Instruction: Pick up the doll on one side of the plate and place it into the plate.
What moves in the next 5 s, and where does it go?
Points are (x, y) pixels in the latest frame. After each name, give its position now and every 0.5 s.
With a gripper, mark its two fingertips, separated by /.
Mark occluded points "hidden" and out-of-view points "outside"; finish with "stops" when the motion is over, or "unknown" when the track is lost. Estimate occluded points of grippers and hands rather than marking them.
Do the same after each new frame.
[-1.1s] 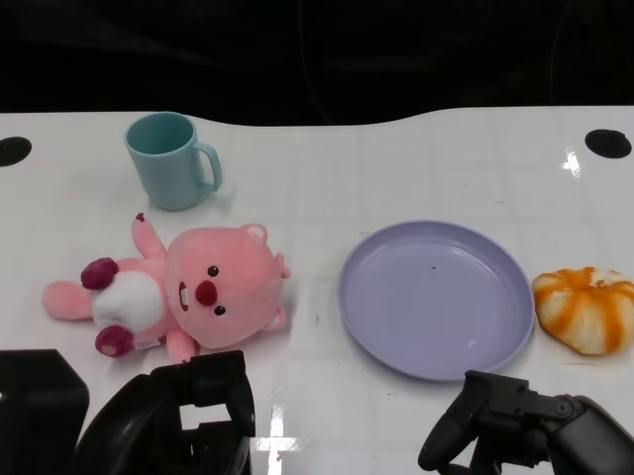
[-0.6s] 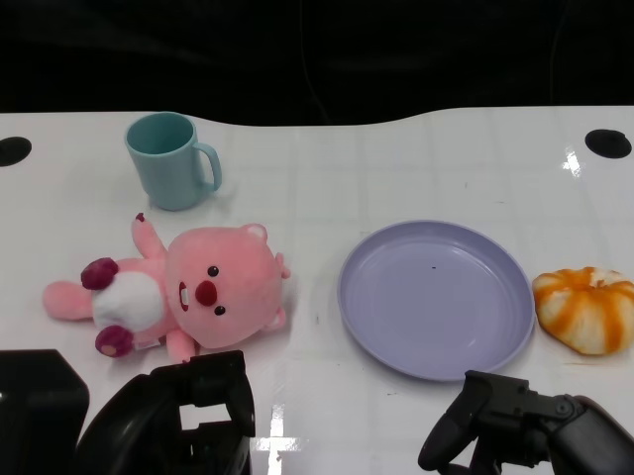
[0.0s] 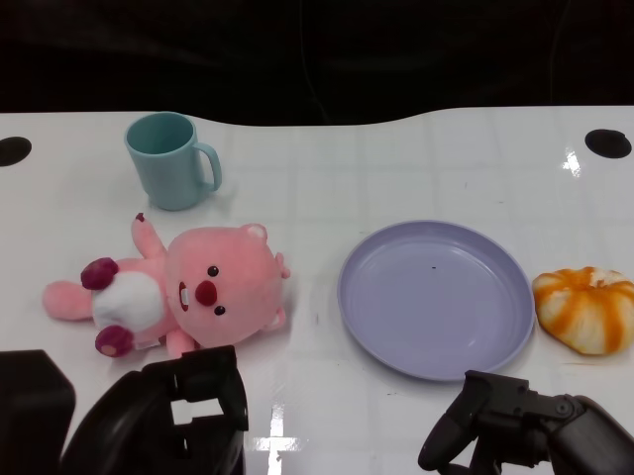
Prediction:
pink plush doll: (178, 290) (178, 290) (178, 290) (178, 290) (178, 290) (179, 285) (179, 275) (178, 273) (200, 264) (227, 254) (257, 243)
left gripper: (238, 471)/(244, 427) (243, 388)/(255, 326) (206, 337)/(214, 234) (190, 334)/(199, 226) (177, 339)/(189, 231) (167, 334)/(179, 238) (159, 317)/(170, 246) (158, 308)/(167, 253) (179, 295)/(189, 238) (203, 282)/(215, 220) (231, 268)/(244, 203)

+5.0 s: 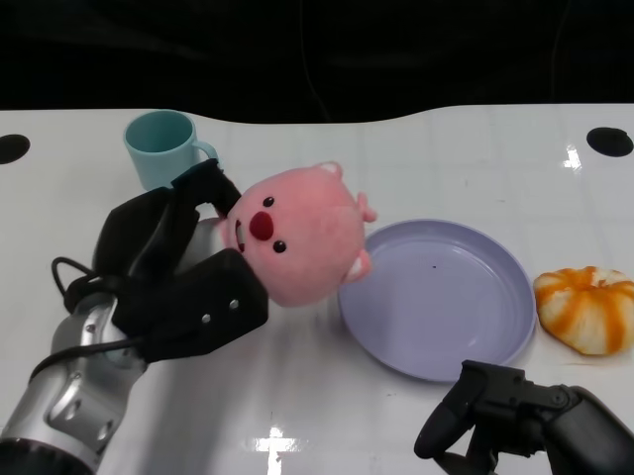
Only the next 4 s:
pink plush doll: (252, 244) (338, 230) (394, 247) (421, 266) (425, 272) (421, 274) stops
left gripper: (226, 269)/(239, 204) (307, 250)/(319, 188) (366, 260)/(380, 197) (403, 274)/(414, 189) (407, 285)/(421, 171) (382, 309)/(399, 177) (335, 322)/(361, 224) (283, 333)/(317, 306) (244, 381)/(261, 377)
right gripper: (435, 457)/(418, 453) (429, 466)/(411, 462) (426, 469)/(408, 465) (427, 469)/(409, 465) (431, 467)/(414, 462) stops

